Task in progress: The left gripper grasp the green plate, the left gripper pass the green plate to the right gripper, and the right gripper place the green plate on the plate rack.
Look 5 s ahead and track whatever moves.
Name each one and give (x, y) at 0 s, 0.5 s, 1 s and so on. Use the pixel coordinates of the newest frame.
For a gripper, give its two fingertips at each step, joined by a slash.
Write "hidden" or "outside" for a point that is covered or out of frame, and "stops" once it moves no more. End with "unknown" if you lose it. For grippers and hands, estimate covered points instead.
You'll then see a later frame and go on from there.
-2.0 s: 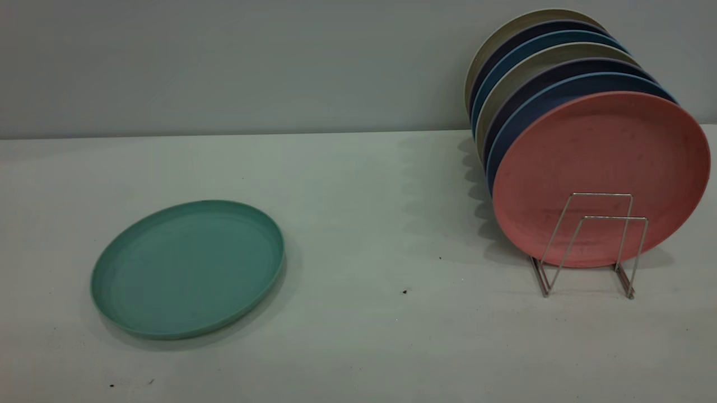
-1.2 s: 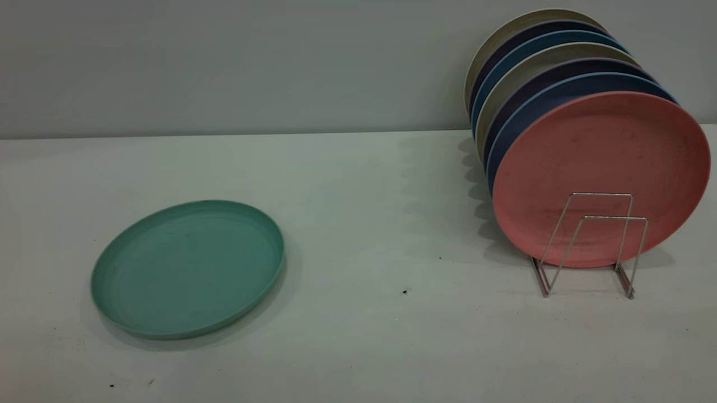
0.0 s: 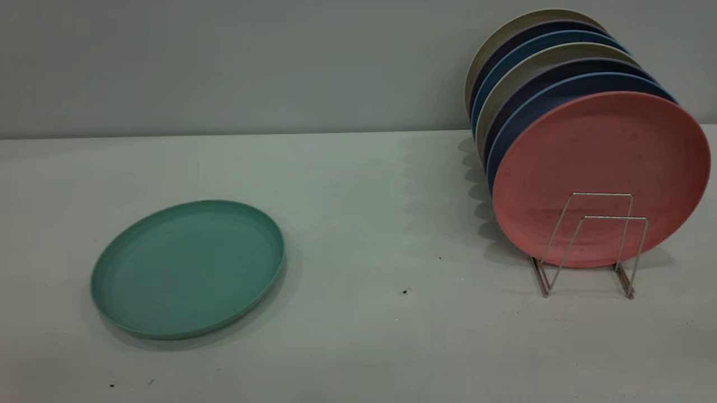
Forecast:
green plate: (188, 270) (188, 270) (188, 270) (188, 270) (188, 270) (188, 270) (199, 272) (209, 276) (235, 258) (309, 269) (354, 280)
robot's left gripper: outside outside outside outside/(52, 225) (70, 247)/(107, 238) (106, 278)/(138, 267) (126, 281)/(132, 278) (136, 277)/(138, 276) (165, 220)/(165, 219) (251, 206)/(251, 206) (305, 214)/(305, 215)
robot's right gripper: outside outside (473, 63)/(521, 61) (326, 185)/(375, 174) (321, 179)/(370, 168) (318, 174)/(368, 165) (318, 170)/(369, 162) (327, 178)/(377, 173) (398, 144)/(442, 144) (411, 163)/(451, 158) (408, 198)/(445, 191)

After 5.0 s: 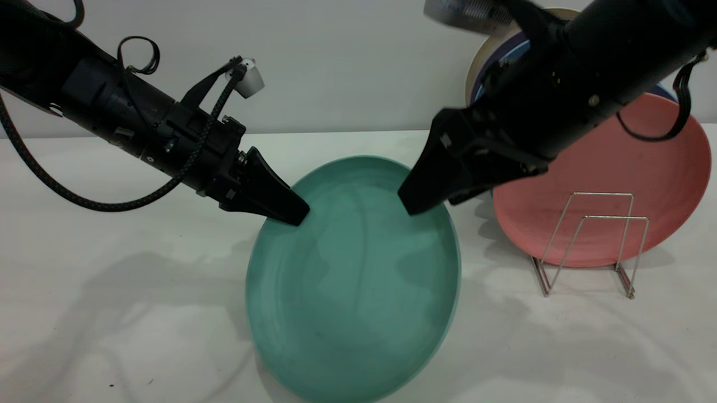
green plate: (354, 280) (359, 271) (370, 266) (379, 260) (370, 258) (367, 255) (362, 243) (383, 234) (430, 172) (490, 127) (566, 113)
robot's left gripper: (305, 214)/(305, 215) (307, 210)/(307, 211) (325, 198)/(325, 198) (332, 187)/(332, 188) (332, 173)/(339, 188) (329, 173)/(341, 186) (295, 156)/(307, 164) (219, 109)/(232, 111) stops
robot's right gripper: (408, 198)/(445, 191) (408, 226)/(444, 217) (394, 231)/(430, 228) (415, 221)/(426, 220) (415, 220)/(424, 219) (418, 219)/(425, 218) (412, 212)/(420, 211) (417, 209)/(424, 206) (453, 98)/(456, 90) (517, 75)/(518, 63) (581, 62)/(583, 51)

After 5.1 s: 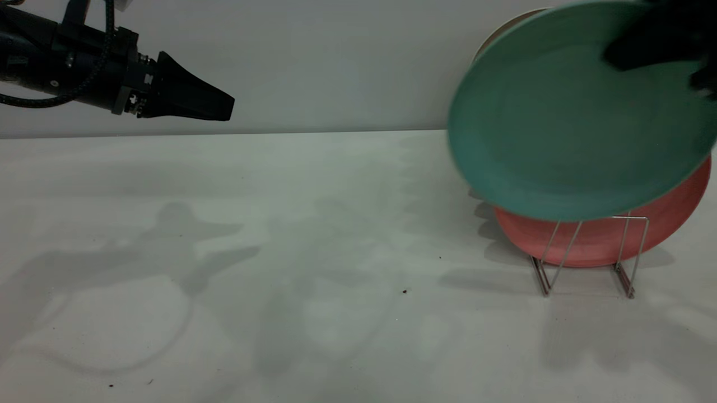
green plate: (586, 111) (615, 110) (608, 135) (607, 144) (625, 206) (611, 203) stops
robot's left gripper: (219, 108)/(232, 109) (219, 109)/(232, 109) (219, 108)/(232, 109) (219, 108)/(232, 109) (219, 108)/(232, 109) (217, 84)/(228, 82) outside outside outside outside outside
robot's right gripper: (615, 58)/(616, 48) (647, 48)/(648, 38) (635, 90)/(636, 80) (632, 91)/(634, 76) (620, 90)/(629, 54) outside outside outside outside outside outside

